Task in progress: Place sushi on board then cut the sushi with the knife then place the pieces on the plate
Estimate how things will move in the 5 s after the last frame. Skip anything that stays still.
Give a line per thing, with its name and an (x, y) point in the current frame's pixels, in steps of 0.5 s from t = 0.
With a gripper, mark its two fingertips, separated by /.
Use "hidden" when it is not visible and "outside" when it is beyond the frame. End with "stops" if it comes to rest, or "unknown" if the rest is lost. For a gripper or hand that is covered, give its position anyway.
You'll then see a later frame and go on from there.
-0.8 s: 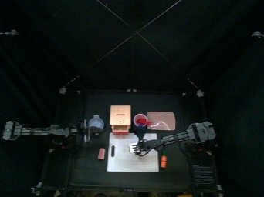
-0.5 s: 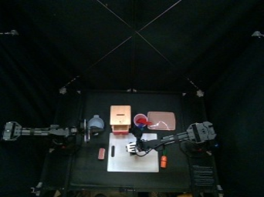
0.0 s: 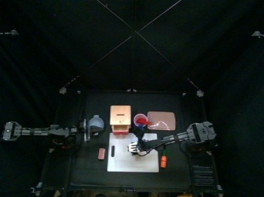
left gripper: (104, 129)/(104, 130) (104, 127)/(104, 128) (104, 127)/(104, 127) (104, 126)/(104, 127) (104, 125)/(104, 126) (104, 125)/(104, 126) (103, 123)/(103, 124) (103, 121)/(103, 122) (103, 119)/(103, 120) (103, 117)/(103, 119) (102, 117)/(103, 118)
right gripper: (130, 149)/(137, 150) (131, 149)/(137, 150) (130, 149)/(137, 150) (129, 149)/(137, 151) (129, 147)/(137, 150) (134, 142)/(142, 147) (145, 134)/(149, 141) (153, 124)/(150, 129) (157, 121)/(155, 125) (162, 118)/(159, 121) (159, 115)/(155, 121)

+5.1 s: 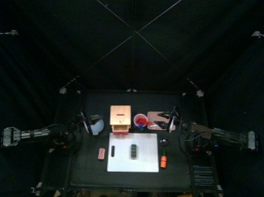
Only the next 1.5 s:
right gripper: (158, 115)/(154, 121) (155, 117)/(151, 126) (151, 121)/(150, 128) (148, 121)/(147, 128)

